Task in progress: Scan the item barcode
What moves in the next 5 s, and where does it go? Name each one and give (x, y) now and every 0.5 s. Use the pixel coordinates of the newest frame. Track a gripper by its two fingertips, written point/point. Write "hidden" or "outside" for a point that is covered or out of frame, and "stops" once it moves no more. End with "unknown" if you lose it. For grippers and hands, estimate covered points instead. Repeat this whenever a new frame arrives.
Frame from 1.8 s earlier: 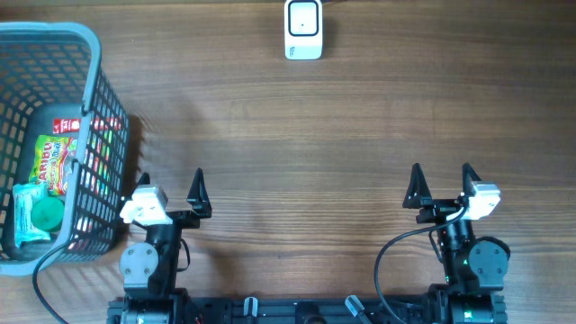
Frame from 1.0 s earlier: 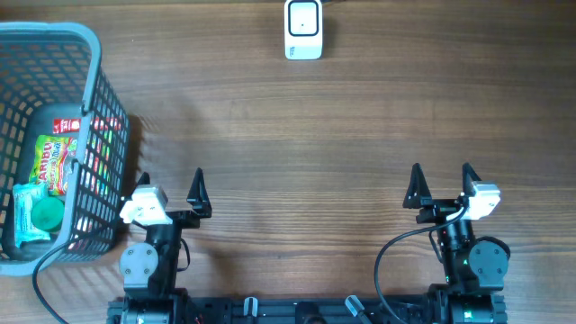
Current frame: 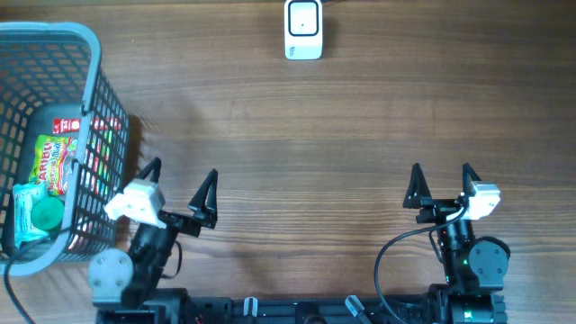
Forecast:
green-lidded jar: (51, 213) hidden (51, 213) (51, 213) hidden hidden hidden hidden (323, 148) stops
robot's left gripper: (162, 160)/(212, 172) (171, 127)/(219, 136) outside/(25, 108) (25, 230)/(31, 181) (64, 241)/(68, 197) (67, 234)/(70, 207) (2, 141)/outside (255, 106)/(280, 88) (313, 159)/(336, 143) (278, 114)/(326, 93) outside/(8, 67)

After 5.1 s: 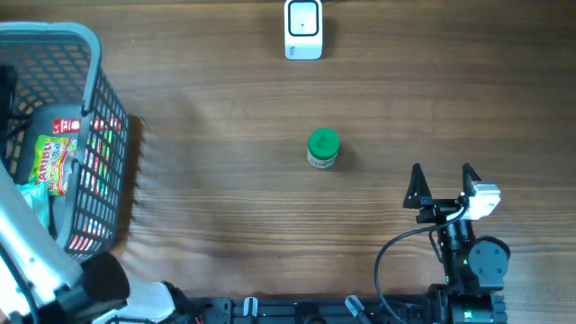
Haribo candy bag: (69, 165) (69, 165) (69, 165) (97, 135) (167, 59) (208, 102) (248, 144) (265, 160) stops
robot's left gripper: outside/(0, 92) (50, 186)/(53, 140) (72, 189)/(79, 149) (40, 140)/(40, 140) (157, 63)/(157, 63) (264, 154)/(267, 153) (260, 121)/(261, 121) (254, 166)/(256, 165) (96, 55)/(141, 11) (8, 197)/(1, 142) (51, 236)/(22, 200)

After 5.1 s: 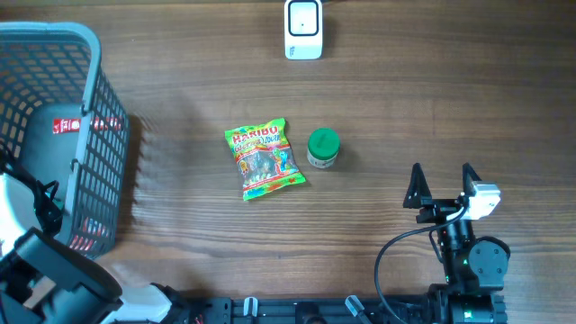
green-lidded jar: (323, 148) (323, 148) (323, 148) (326, 148) (340, 147) stops
teal wipes packet: hidden hidden (20, 124) (224, 84) (305, 163) (305, 162) (304, 158) (303, 154) stops
robot's left gripper: (52, 234)/(23, 199) (50, 226)/(39, 213) (27, 138)/(20, 130) (217, 103)/(220, 102) (220, 129)/(221, 128) (278, 157)/(309, 139) (297, 155)/(297, 155) (319, 160)/(319, 160) (206, 63)/(206, 63) (23, 188)/(24, 133) (69, 229)/(85, 186)

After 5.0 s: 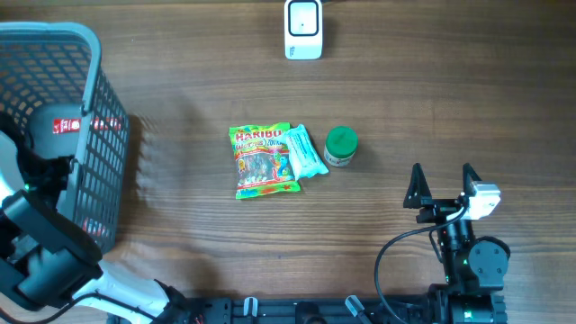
small red and white pack: (86, 234) (86, 234) (97, 95) (248, 179) (310, 212) stops
red Nescafe stick sachet: (87, 124) (87, 124) (87, 124) (87, 124) (87, 124) (87, 124) (87, 124) (87, 124) (81, 130) (67, 136) (42, 140)
robot's left gripper: (69, 229)/(85, 186) (98, 229)/(98, 229) (79, 89)/(79, 89) (308, 183)/(309, 183) (287, 202)/(332, 193) (41, 125)/(62, 64) (19, 124)/(58, 90) (58, 129)/(94, 104) (72, 136)/(103, 111) (80, 144)/(80, 144) (49, 148)/(49, 148)

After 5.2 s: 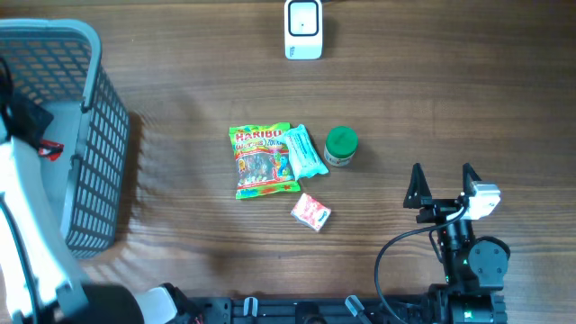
red Nescafe stick sachet: (32, 142) (122, 138) (243, 159) (259, 168) (268, 173) stops
robot's left gripper: (19, 136)/(19, 136) (182, 80)/(182, 80) (246, 160)/(246, 160) (298, 166)/(331, 173) outside outside/(74, 73) outside/(35, 201) outside/(18, 314) (50, 217)/(127, 218) (140, 186)/(194, 187) (139, 188)/(192, 185)
robot's right gripper: (418, 164)/(464, 164) (417, 164)/(464, 164) (417, 164)/(464, 164) (417, 164)/(464, 164) (417, 164)/(464, 164) (377, 178)/(398, 173) (386, 171)/(409, 170) (353, 142)/(383, 156) (340, 112)/(380, 140) (327, 127)/(362, 152) (325, 135)/(361, 157)

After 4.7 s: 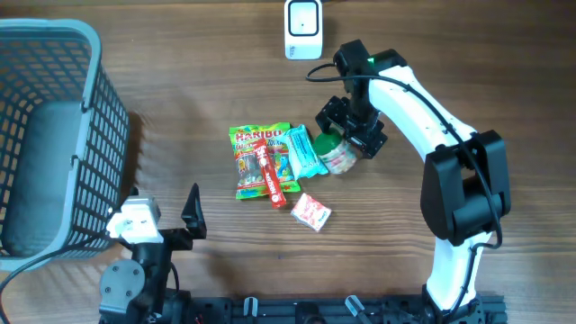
green-lidded jar: (335, 152) (334, 159) (334, 159) (329, 164) (311, 130) (295, 102) (291, 101) (302, 95) (311, 70) (316, 52) hidden
robot's left gripper: (140, 188)/(193, 186) (144, 189)/(195, 187) (154, 196)/(202, 194) stops
robot's right gripper: (327, 132)/(361, 156) (331, 122)/(372, 143) (325, 152)/(367, 149) (323, 165)/(348, 160) (304, 133)/(309, 138) (299, 111)/(291, 96) (283, 93)/(288, 121) (289, 83)/(296, 118) (311, 56)/(311, 83) (310, 31)/(313, 41) outside/(313, 10)

